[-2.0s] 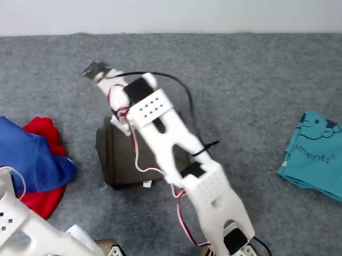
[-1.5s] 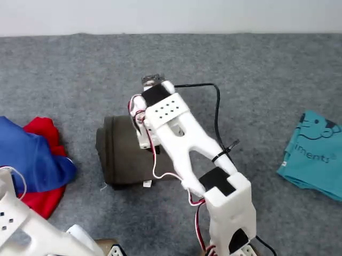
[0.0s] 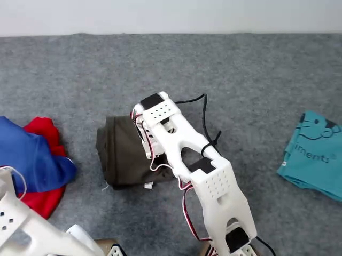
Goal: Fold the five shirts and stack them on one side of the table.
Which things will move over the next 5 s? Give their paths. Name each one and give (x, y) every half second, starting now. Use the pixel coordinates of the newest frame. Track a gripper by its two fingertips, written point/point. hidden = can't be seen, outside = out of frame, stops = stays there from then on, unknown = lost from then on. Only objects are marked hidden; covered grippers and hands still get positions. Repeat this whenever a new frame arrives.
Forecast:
dark olive folded shirt: (145, 150) (192, 148) (212, 135) stops
right gripper: (168, 158)/(162, 160) (232, 142)/(229, 146) (248, 118)/(245, 123) (246, 113)/(239, 118) (239, 142)/(230, 147) (231, 169)/(222, 174) (215, 137)/(208, 142) (191, 141)/(184, 146) (212, 115)/(203, 119) (256, 107)/(240, 107) (253, 127)/(235, 125)

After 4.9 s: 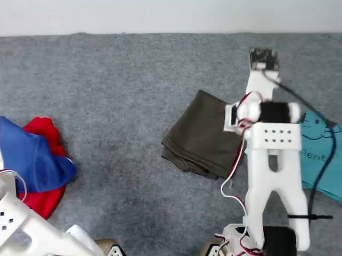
dark olive folded shirt: (211, 136) (211, 135) (211, 134) (224, 132) (264, 132) (297, 136) (307, 145) (318, 154) (323, 159) stops
right gripper: (254, 125)/(236, 124) (246, 134)/(229, 129) (238, 143)/(222, 134) (245, 131)/(241, 129) (280, 125)/(276, 124) (305, 128)/(300, 127) outside outside outside (326, 161)/(313, 160) (317, 162)/(305, 160)

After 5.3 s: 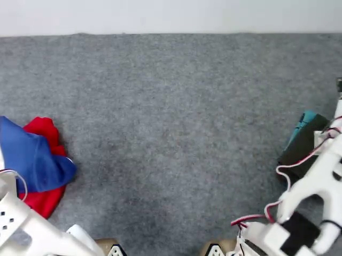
blue and white shirt: (26, 159) (26, 159) (26, 159) (26, 159) (26, 159) (26, 159) (26, 159) (26, 159) (27, 159) (29, 156) (34, 143)
left gripper: outside outside outside outside outside outside (7, 180)/(15, 182) (26, 173)/(40, 177) (41, 169)/(60, 174) (51, 158)/(59, 161) (61, 126)/(65, 128)
right gripper: (335, 155)/(324, 153) (331, 152)/(324, 151) (336, 155)/(330, 154) outside outside (332, 161)/(326, 160) (311, 160)/(304, 160) (288, 163)/(280, 165) (282, 167)/(274, 169) stops

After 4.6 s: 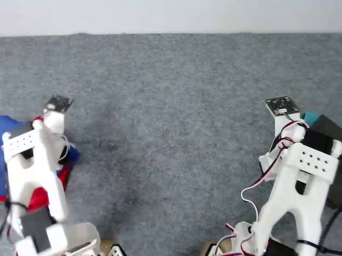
blue and white shirt: (29, 155) (35, 140) (76, 136) (52, 141) (43, 144) (45, 146) stops
left gripper: (53, 156)/(58, 158) (63, 118)/(67, 121) (124, 91)/(128, 94) outside outside (1, 154)/(10, 159) (14, 175)/(33, 183) (4, 171)/(18, 176) (1, 178)/(7, 183) (3, 182)/(13, 187) (2, 180)/(11, 185)
right gripper: (281, 167)/(274, 170) (281, 169)/(274, 171) (279, 174)/(271, 176) (279, 174)/(271, 176) (279, 174)/(271, 176) (279, 174)/(271, 176) (279, 174)/(271, 176) (279, 174)/(271, 176) (278, 174)/(270, 176) (264, 169)/(256, 171) (264, 169)/(256, 171)

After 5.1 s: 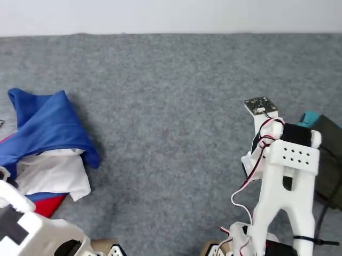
blue and white shirt: (45, 146) (45, 146) (45, 146) (45, 146) (45, 146) (45, 146) (37, 144) (36, 147) stops
left gripper: (2, 179)/(11, 185) (1, 178)/(7, 183) (2, 178)/(7, 182) (4, 180)/(12, 185) (8, 182)/(16, 187) (13, 180)/(18, 182) outside outside outside (0, 162)/(5, 166) (24, 172)/(40, 179)

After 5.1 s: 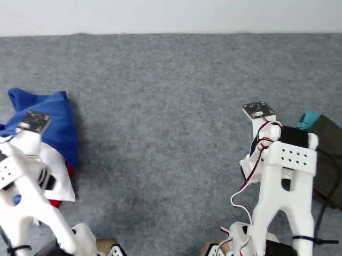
left gripper: (30, 174)/(48, 182) (56, 186)/(75, 195) (42, 170)/(57, 178) (29, 155)/(40, 160) (31, 146)/(40, 152) outside outside outside outside outside outside
right gripper: (262, 172)/(254, 174) (262, 172)/(254, 174) (262, 172)/(254, 174) (262, 172)/(254, 174) (262, 172)/(254, 174) (210, 163)/(203, 167) (133, 168)/(128, 174) (80, 188)/(76, 200) (65, 189)/(62, 202) (65, 194)/(63, 198) (71, 192)/(69, 196)

